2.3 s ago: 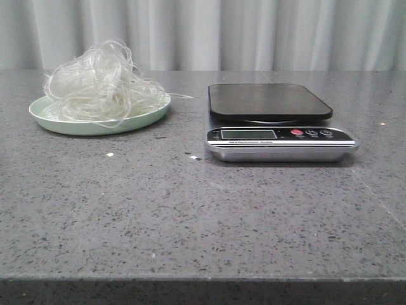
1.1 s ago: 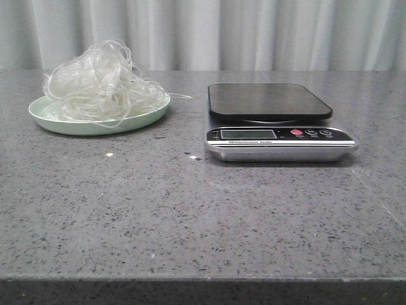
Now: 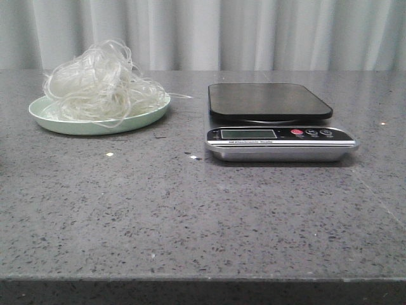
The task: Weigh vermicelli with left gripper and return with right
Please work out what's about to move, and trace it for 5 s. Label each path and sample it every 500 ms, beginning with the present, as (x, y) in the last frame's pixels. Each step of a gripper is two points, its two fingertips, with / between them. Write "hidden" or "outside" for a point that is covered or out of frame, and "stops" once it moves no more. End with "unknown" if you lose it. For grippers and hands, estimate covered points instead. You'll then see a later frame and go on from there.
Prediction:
white vermicelli bundle: (103, 86) (103, 86) (103, 86) (104, 87) (104, 87) (105, 87) (170, 31) (257, 55) (266, 74) stops
left gripper: outside outside outside outside outside (117, 82)/(109, 75) outside (280, 32)/(271, 29) (283, 59)/(272, 55) (292, 63)/(258, 52) outside

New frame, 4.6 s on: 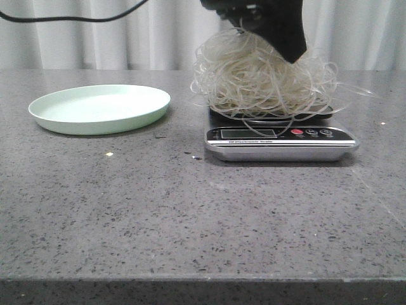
white vermicelli bundle: (265, 76) (266, 76) (268, 77) (269, 77) (269, 77) (269, 77) (269, 77) (269, 79) (268, 87) (266, 88) (268, 63)
right gripper: outside outside outside outside outside outside outside outside (237, 70)/(292, 64) (242, 71)/(280, 68) (244, 69)/(279, 66)

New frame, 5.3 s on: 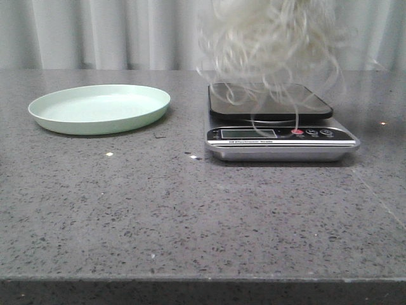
white vermicelli bundle: (270, 37) hidden (136, 34) (98, 86) stops
right gripper: outside outside outside (75, 53)/(103, 54) (64, 52)/(111, 52) (131, 2)/(170, 10) outside outside outside outside outside

